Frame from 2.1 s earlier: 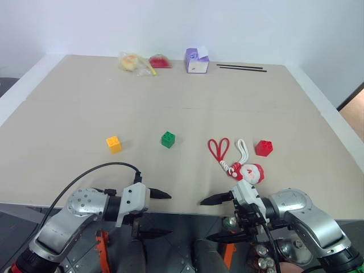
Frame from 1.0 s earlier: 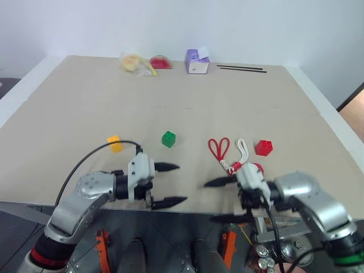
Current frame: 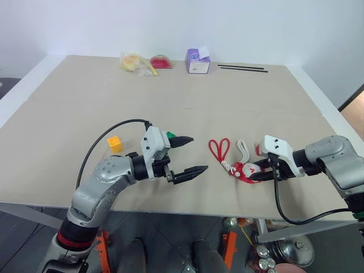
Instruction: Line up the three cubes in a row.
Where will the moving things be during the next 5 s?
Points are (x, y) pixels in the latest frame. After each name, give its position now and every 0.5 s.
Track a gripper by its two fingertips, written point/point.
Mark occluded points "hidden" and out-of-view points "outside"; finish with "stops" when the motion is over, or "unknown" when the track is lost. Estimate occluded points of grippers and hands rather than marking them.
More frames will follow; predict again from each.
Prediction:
red and white Santa drawstring pouch: (240, 164) (268, 133) (302, 96) (297, 112) (277, 120) stops
red cube: (264, 148) (265, 149) (267, 150) (267, 150) (267, 150) (267, 150) (267, 149) (251, 142) (232, 133) (231, 158) (233, 168)
left gripper: (194, 139)/(209, 166) (198, 122)/(215, 146) (202, 102)/(222, 122) (200, 107)/(218, 128) (201, 110)/(218, 132) (200, 115)/(216, 139) (202, 115)/(218, 139) (195, 124)/(209, 148) (186, 134)/(197, 159) (179, 144)/(187, 172) (177, 142)/(188, 167)
right gripper: (250, 165)/(249, 178) (277, 135)/(273, 141) (308, 94)/(303, 97) (314, 106)/(302, 107) (313, 113)/(290, 110) (288, 135)/(262, 137) (277, 147)/(255, 147) (257, 139)/(243, 145) (235, 129)/(229, 138) (230, 149)/(231, 164) (226, 151)/(229, 169)

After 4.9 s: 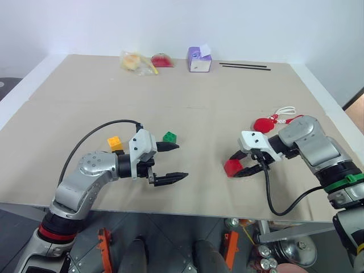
green cube: (168, 139) (168, 139) (168, 139) (169, 139) (179, 152) (194, 168) (201, 167) stops
left gripper: (180, 147)/(189, 174) (166, 123)/(186, 139) (154, 133)/(176, 143) (160, 137)/(177, 142) (173, 147)/(182, 154) (191, 160)/(196, 171) (198, 158)/(202, 169) (199, 157)/(204, 178) (192, 142)/(200, 165) (118, 121)/(147, 123) (101, 135)/(131, 132)
right gripper: (229, 159)/(233, 176) (212, 119)/(212, 143) (209, 118)/(206, 140) (209, 118)/(206, 141) (218, 127)/(218, 151) (234, 144)/(237, 169) (236, 147)/(238, 172) (236, 147)/(238, 172) (231, 139)/(233, 164) (203, 121)/(203, 146) (195, 126)/(197, 150)

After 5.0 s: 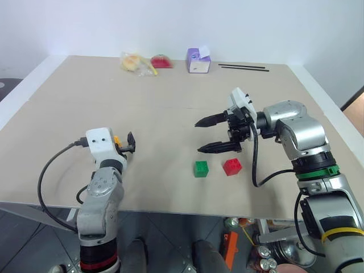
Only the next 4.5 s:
yellow cube: (114, 144) (114, 144) (115, 144) (129, 142) (143, 141) (172, 161) (169, 168) (171, 171) stops
left gripper: (101, 135)/(131, 132) (104, 140)/(127, 137) (107, 142)/(129, 139) (122, 140)/(140, 141) (137, 139)/(151, 142) (167, 155)/(176, 167) (166, 161)/(172, 174) (169, 163)/(173, 179) (156, 139)/(165, 154) (133, 105)/(155, 108)
right gripper: (195, 126)/(197, 150) (196, 119)/(195, 141) (196, 111)/(195, 131) (202, 116)/(203, 137) (209, 121)/(210, 143) (220, 126)/(222, 150) (225, 127)/(223, 152) (226, 127)/(224, 151) (232, 122)/(223, 139) (242, 114)/(222, 121)

